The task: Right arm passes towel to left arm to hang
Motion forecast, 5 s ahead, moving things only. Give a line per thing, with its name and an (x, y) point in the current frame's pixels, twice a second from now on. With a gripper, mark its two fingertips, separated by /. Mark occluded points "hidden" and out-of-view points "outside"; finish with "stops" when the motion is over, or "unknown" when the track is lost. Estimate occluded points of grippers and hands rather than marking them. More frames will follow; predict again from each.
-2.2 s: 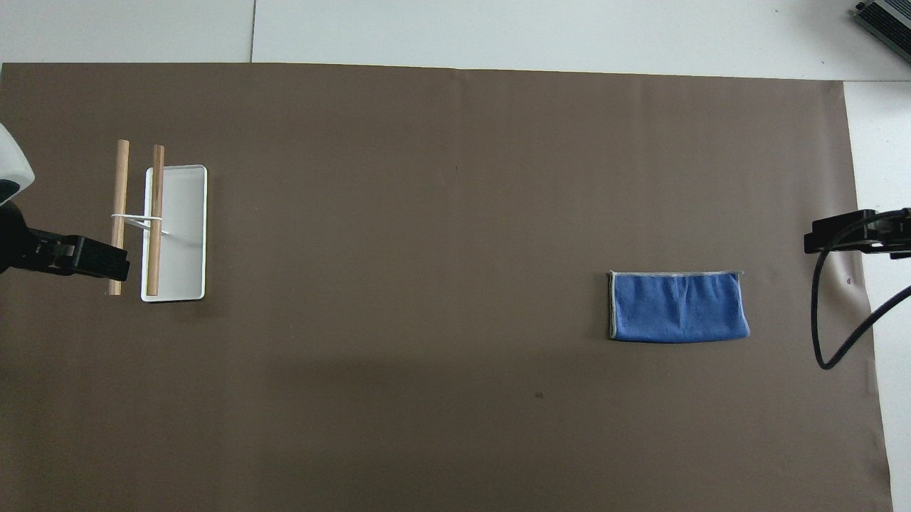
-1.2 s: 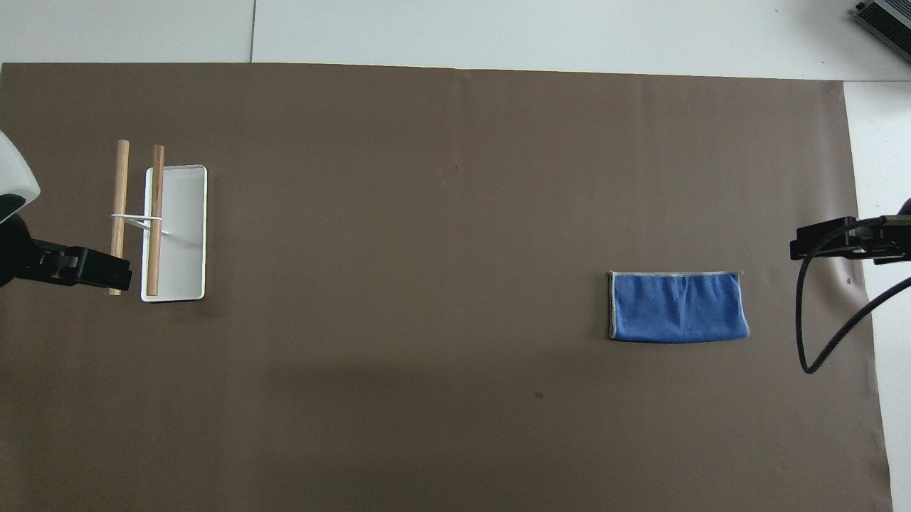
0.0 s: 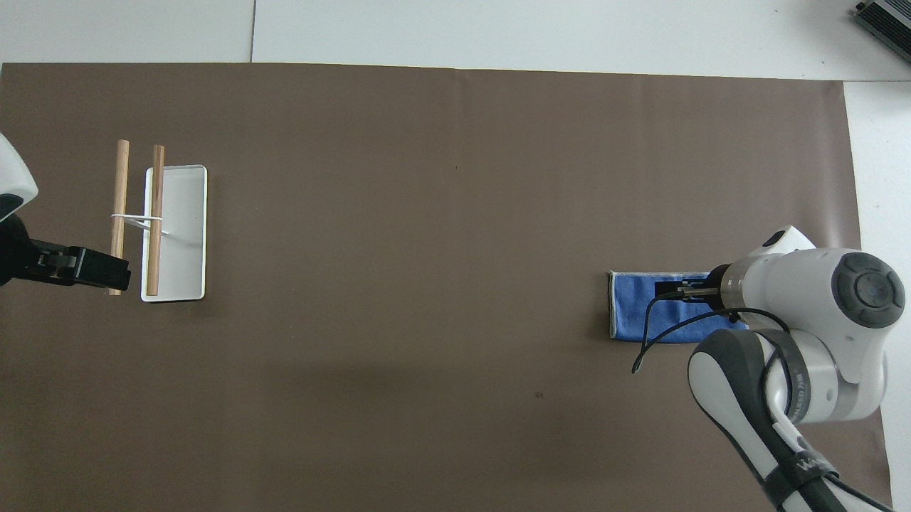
blue towel: (678, 307) (678, 307) (678, 307) (678, 306) (678, 303) (645, 281) (595, 243) (557, 216) (515, 198) (471, 187) (459, 186)
left gripper: (130, 274)/(125, 277) (130, 274)/(125, 277) (130, 274)/(125, 277) (130, 274)/(125, 277) (130, 274)/(125, 277) (130, 274)/(125, 277) (133, 274)/(128, 277) (155, 266)/(148, 270) (226, 235)/(202, 257) (337, 184)/(293, 243) (385, 163)/(365, 237)
right gripper: (655, 289)/(665, 294) (653, 300)/(680, 303) (652, 304)/(686, 306) (659, 306)/(682, 306) (666, 303)/(678, 304) (644, 281)/(653, 284) (604, 242)/(611, 247) (568, 213)/(573, 219) (527, 192)/(529, 199) (489, 176)/(485, 184) (479, 175)/(474, 183)

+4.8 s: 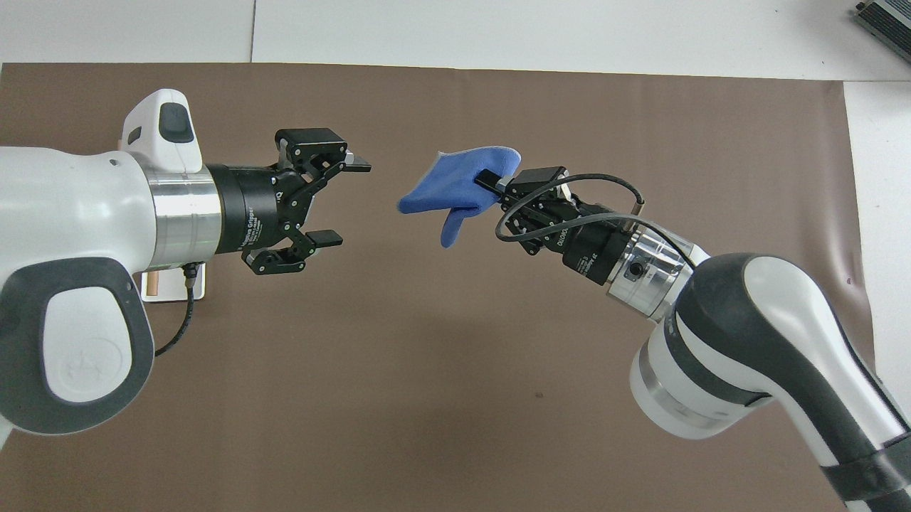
blue towel: (460, 185) (457, 188) (456, 189) (458, 189) (459, 189) (423, 196) (414, 183) (292, 165) (236, 166) (190, 183) (145, 205)
left gripper: (369, 166)/(340, 239) (415, 158)/(409, 234) (438, 167)/(428, 212) (439, 179)/(427, 193) (439, 177)/(427, 190) (427, 162)/(414, 175) (408, 153)/(395, 165) (276, 131)/(263, 145) (217, 131)/(204, 145) (164, 146)/(151, 161) (109, 169)/(97, 183)
right gripper: (481, 174)/(475, 182) (476, 177)/(470, 185) (474, 178)/(468, 186) (474, 177)/(469, 186) (487, 165)/(485, 188) (507, 158)/(513, 207) (517, 157)/(527, 203) (573, 174)/(584, 189) (647, 190)/(655, 200) (733, 205)/(741, 212) (801, 224)/(809, 229)

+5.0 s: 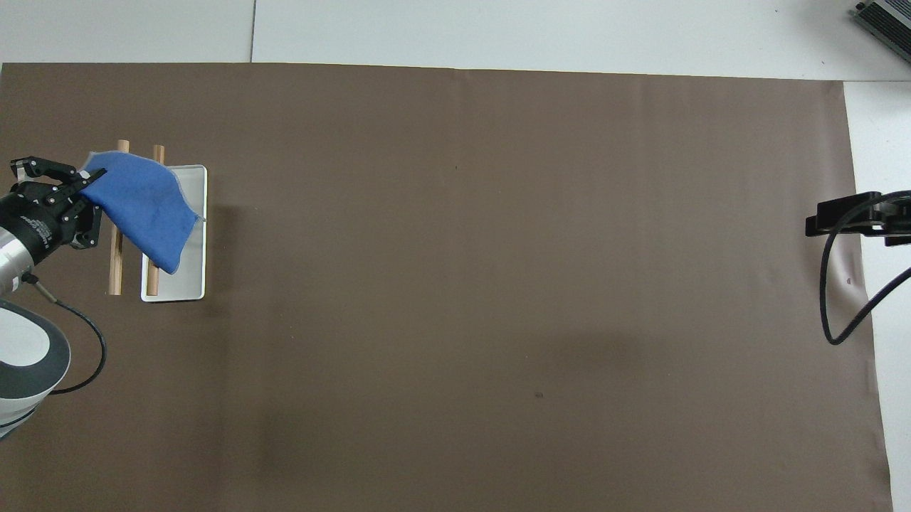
blue towel: (142, 206) (127, 211) (125, 213) (128, 212) (139, 211) (151, 212) stops
left gripper: (105, 171)/(94, 185) (71, 176)/(61, 192) (59, 189)/(50, 210) (19, 181)/(48, 226) (2, 178)/(34, 217) (9, 149)/(35, 202) (61, 99)/(102, 167) (111, 84)/(130, 152) (123, 86)/(79, 137) (123, 130)/(101, 144) (112, 199)/(102, 202)
right gripper: (806, 225)/(813, 230) (816, 226)/(823, 232) (831, 233)/(838, 239) (826, 234)/(834, 240) (824, 238)/(831, 244) (816, 247)/(823, 253) stops

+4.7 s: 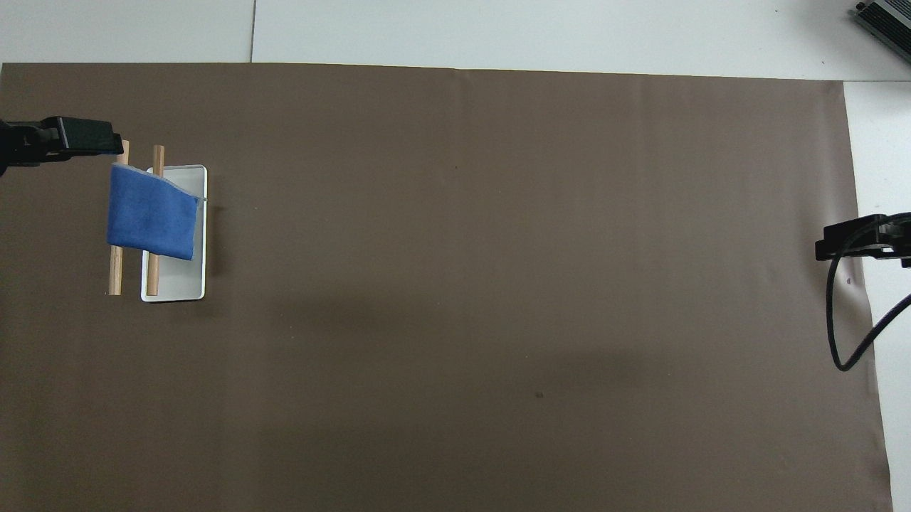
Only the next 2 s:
left gripper: (122, 142)/(111, 146) (101, 253)/(94, 256) stops

